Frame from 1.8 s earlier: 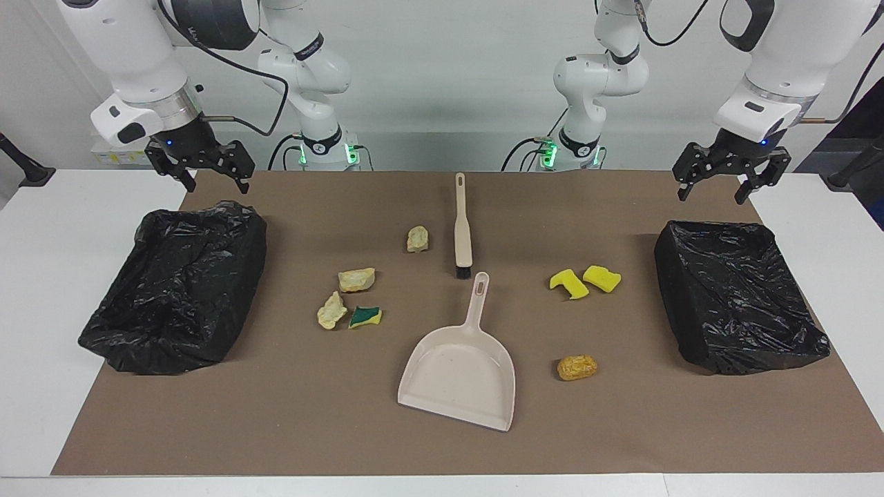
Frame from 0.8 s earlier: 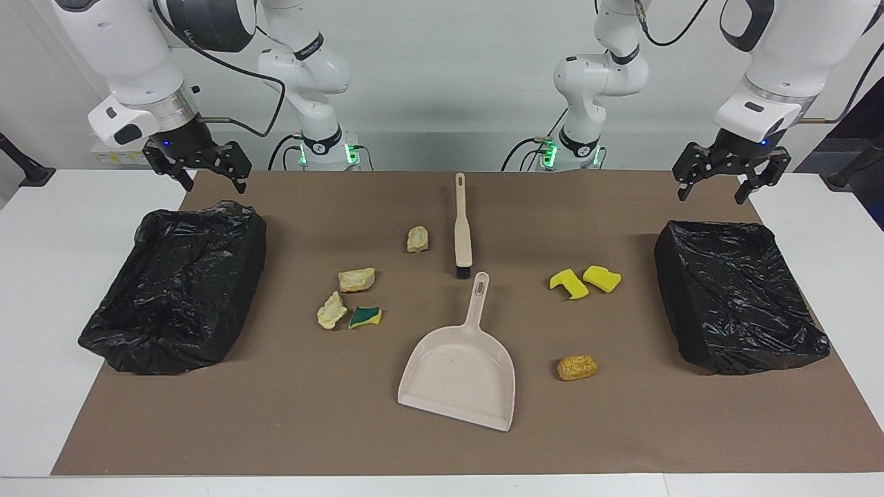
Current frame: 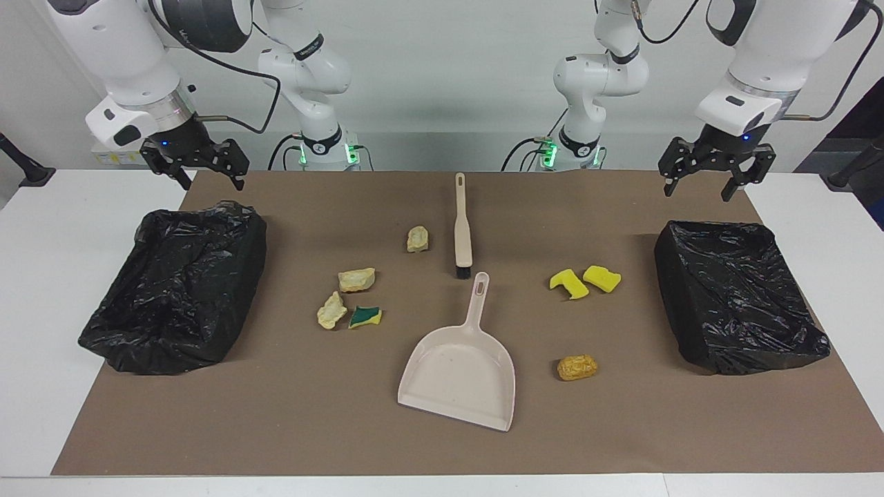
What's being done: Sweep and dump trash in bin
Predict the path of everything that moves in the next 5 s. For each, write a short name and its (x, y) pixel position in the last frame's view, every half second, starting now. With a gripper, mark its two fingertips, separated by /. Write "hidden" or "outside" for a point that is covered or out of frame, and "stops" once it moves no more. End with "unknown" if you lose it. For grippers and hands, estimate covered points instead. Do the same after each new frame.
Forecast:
beige dustpan: (460, 367) (460, 367) (460, 367) (460, 367) (460, 367) (460, 367) (460, 367) (460, 367) (449, 366) (422, 369) (405, 356)
beige hand brush: (463, 228) (463, 228) (463, 228) (463, 228) (462, 229) (482, 235) (542, 249) (601, 251) (626, 240) (596, 245) (578, 247)
notched yellow sponge piece: (568, 283) (568, 283) (568, 283) (568, 283) (568, 283) (568, 283) (568, 283) (568, 283) (568, 283) (552, 282) (533, 280)
yellow sponge piece with green backing: (602, 277) (602, 277) (602, 277) (602, 277) (602, 277) (602, 277) (602, 277) (602, 277) (602, 277) (577, 278) (556, 279)
robot's left gripper: (671, 192)/(724, 196) (566, 193)/(613, 199) (474, 203)/(512, 208) (451, 205)/(480, 210) (458, 207)/(471, 209) (470, 209)/(479, 209) (532, 223)/(542, 221) (580, 222)/(590, 219) (605, 217)/(613, 213) (582, 223)/(590, 219) (552, 221)/(561, 219)
robot's right gripper: (190, 186)/(239, 187) (198, 194)/(247, 193) (223, 222)/(271, 219) (264, 260)/(311, 257) (319, 282)/(364, 281) (386, 291)/(428, 293) (441, 293)/(480, 300) (451, 301)/(484, 308) (459, 308)/(472, 311) (439, 307)/(453, 310) (388, 296)/(404, 295)

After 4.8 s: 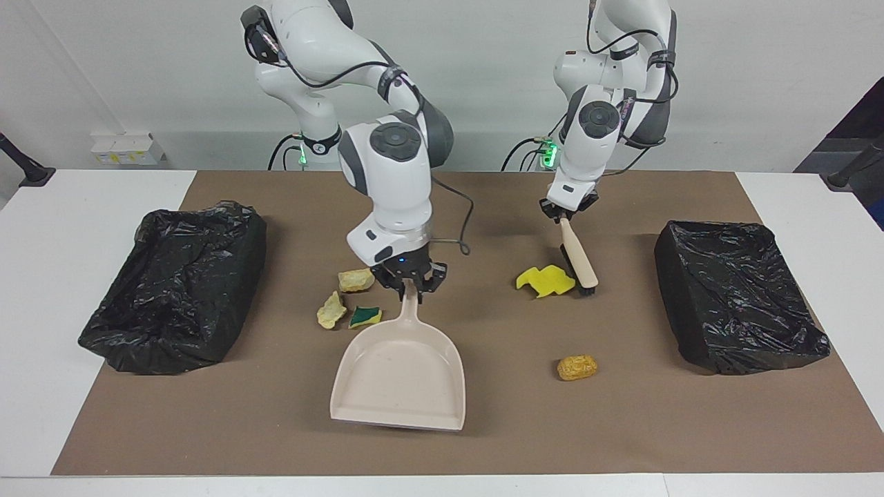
beige dustpan: (399, 367) (417, 334) (436, 301) (443, 281) stops
beige hand brush: (575, 247) (585, 246) (595, 244) (584, 249) (564, 249) (540, 245) (499, 238) (517, 255) (578, 291) (611, 319) (622, 333)
notched yellow sponge piece: (535, 280) (530, 280) (526, 280) (526, 280) (523, 280) (497, 275) (447, 262) stops
yellow sponge piece with green backing: (557, 279) (554, 278) (551, 278) (551, 277) (547, 277) (518, 274) (468, 263) (468, 278) stops
robot's left gripper: (557, 222)/(566, 220) (559, 217)/(568, 215) (576, 221)/(584, 218) (565, 225)/(574, 223) (553, 225)/(562, 224) (533, 221)/(542, 221) (488, 209)/(497, 211) (500, 221)/(510, 223) (572, 254)/(583, 256) (619, 289)/(630, 290) (609, 293)/(620, 296)
robot's right gripper: (404, 299)/(419, 301) (376, 296)/(391, 292) (381, 271)/(389, 260) (396, 265)/(399, 254) stops

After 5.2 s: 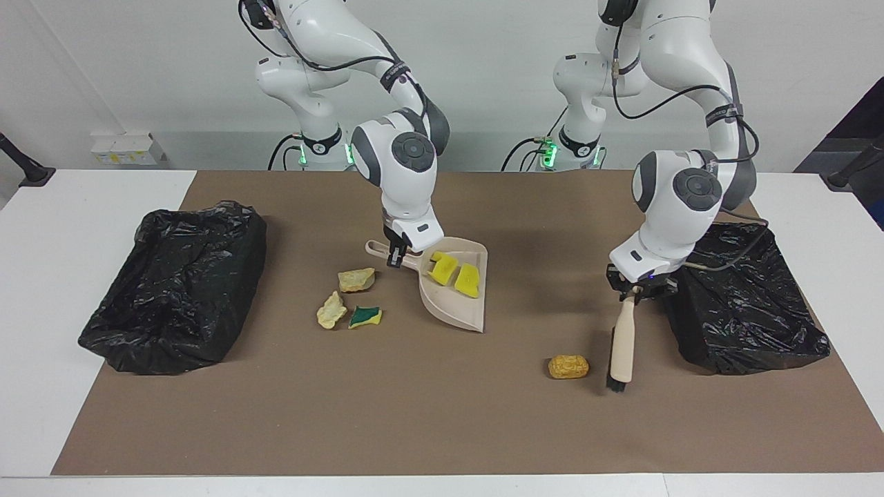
beige dustpan: (446, 279) (446, 279) (445, 279) (444, 278) (440, 277) (435, 276) (395, 277) (324, 277) (254, 268) (181, 252) (134, 240)
beige hand brush: (624, 337) (605, 358) (548, 321) (496, 284) (496, 271) (495, 254) (478, 224) (466, 206) (463, 203) stops
notched yellow sponge piece: (443, 266) (443, 266) (443, 266) (441, 264) (440, 260) (434, 260) (395, 260) (326, 259) (257, 251) (188, 235) (139, 223)
yellow sponge piece with green backing: (468, 280) (468, 280) (466, 278) (464, 270) (462, 260) (457, 260) (419, 259) (351, 257) (284, 250) (214, 234) (168, 227)
orange-brown lump: (568, 366) (568, 366) (517, 331) (462, 298) (435, 289) (429, 289) (388, 291) (315, 291) (243, 284) (170, 265) (131, 255)
robot's left gripper: (623, 299)/(635, 301) (614, 324)/(625, 328) (559, 293)/(568, 299) (504, 252)/(513, 257) (496, 239)/(506, 241) (485, 227)/(494, 226) (469, 198)/(477, 197) (449, 179)/(458, 178) (452, 180)/(460, 179) (444, 183)/(473, 182) (499, 209)/(538, 212)
robot's right gripper: (396, 267)/(399, 256) (396, 267)/(399, 256) (396, 267)/(399, 256) (393, 267)/(396, 256) (385, 269)/(388, 258) (388, 268)/(391, 257) (337, 268)/(341, 256) (256, 276)/(261, 264) (178, 261)/(184, 248) (105, 239)/(113, 226) (47, 223)/(54, 210)

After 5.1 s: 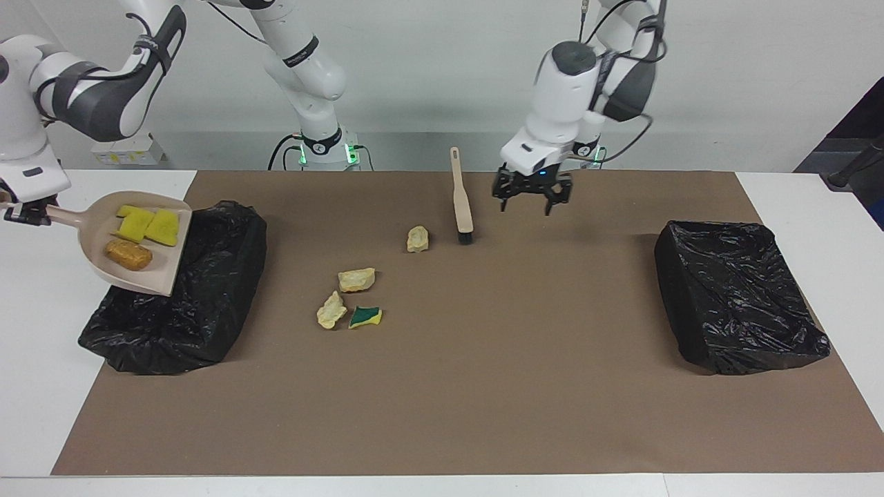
beige dustpan: (130, 239) (135, 244) (114, 231) (117, 223) (117, 215) (159, 228) (217, 244) (268, 260) (307, 273) (365, 297) (396, 306)
notched yellow sponge piece: (134, 222) (143, 230) (138, 223) (155, 232) (167, 262) stops
yellow sponge piece with green backing: (163, 226) (174, 233) (181, 241) (188, 235) stops
orange-brown lump: (127, 254) (194, 270) (217, 256) stops
robot's left gripper: (508, 210)/(549, 213) (597, 190)/(647, 194) (666, 169)/(719, 172) stops
robot's right gripper: (43, 223)/(50, 209) (56, 237)/(58, 222) (35, 219)/(36, 204) (59, 203)/(62, 188) (41, 183)/(44, 168) (97, 205)/(100, 192) (156, 221)/(163, 210) (200, 227)/(209, 217) (250, 229)/(262, 220) (332, 241)/(346, 237) (375, 248)/(389, 246)

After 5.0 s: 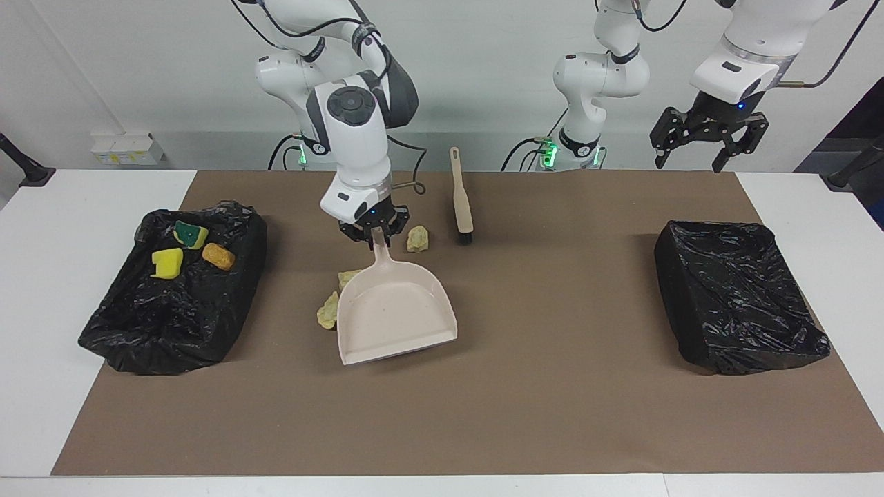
beige dustpan: (394, 305) (441, 319) (455, 323) (457, 323) (457, 323) (457, 323) (457, 323) (457, 323) (457, 323) (462, 325) (470, 330)
beige hand brush: (461, 200) (461, 200) hidden (461, 200) (461, 200) (461, 200) (461, 200) hidden hidden hidden (417, 195)
robot's left gripper: (663, 165)/(716, 168) (663, 182)/(717, 185) (647, 231)/(698, 235) (611, 259)/(660, 266) (583, 281)/(630, 289) (560, 289)/(606, 295) (508, 284)/(551, 290) (462, 269)/(503, 273) (433, 265)/(469, 266) (453, 277)/(465, 277) (460, 282)/(472, 282)
robot's right gripper: (373, 248)/(387, 245) (424, 260)/(438, 258) (445, 270)/(460, 269) (425, 253)/(463, 252) (425, 216)/(462, 215) (429, 190)/(463, 189) (434, 168)/(466, 166) (437, 170)/(463, 168) (448, 177)/(458, 176) (453, 177)/(462, 177) (429, 166)/(438, 167)

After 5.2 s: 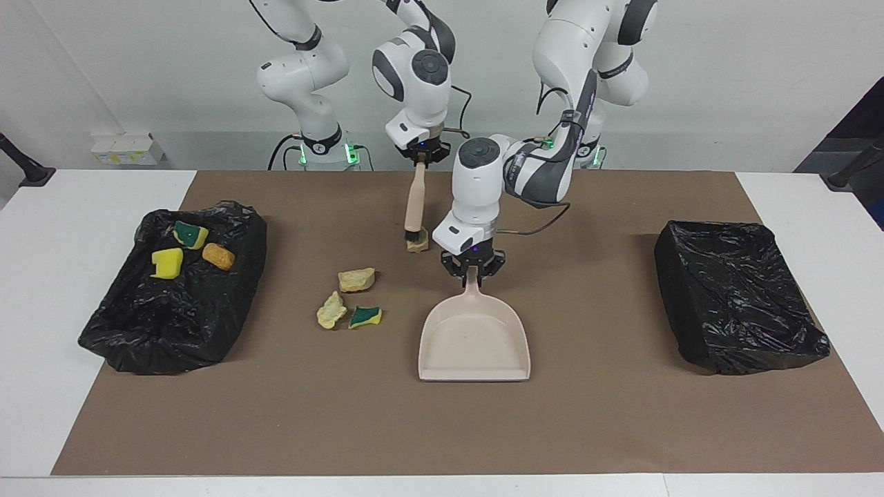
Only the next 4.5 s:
beige dustpan: (474, 333) (495, 344) (518, 340) (535, 330) (546, 319) (551, 310) (546, 304) (538, 296) stops
beige hand brush: (417, 195) (370, 213) (324, 247) (302, 270) (316, 286) (350, 290) (402, 283) (446, 282) (475, 279) (449, 269)
green and yellow sponge wedge: (365, 318) (365, 318) (365, 318) (365, 318) (365, 318) (394, 305) (445, 291) (487, 288) (519, 290) (519, 289)
crumpled pale yellow scrap: (331, 311) (331, 311) (331, 311) (333, 310) (338, 309) (370, 306) (424, 297) (468, 293) (499, 293) (488, 296)
pale yellow foam chunk: (356, 279) (356, 279) (356, 279) (356, 279) (356, 279) (367, 274) (391, 263) stops
robot's left gripper: (466, 286)/(479, 286) (499, 294)/(513, 296) (547, 288)/(560, 294) (576, 290)/(585, 299) (590, 294)/(596, 305) (600, 291)/(604, 303) (596, 289)/(600, 300) (584, 285)/(587, 296) stops
robot's right gripper: (417, 165)/(426, 166) (381, 175)/(391, 178) (328, 214)/(338, 216) (303, 238)/(313, 239) (312, 253)/(322, 253) (339, 257)/(349, 256) (387, 253)/(397, 250) (426, 255)/(436, 252) (471, 250)/(481, 248) (441, 234)/(451, 232)

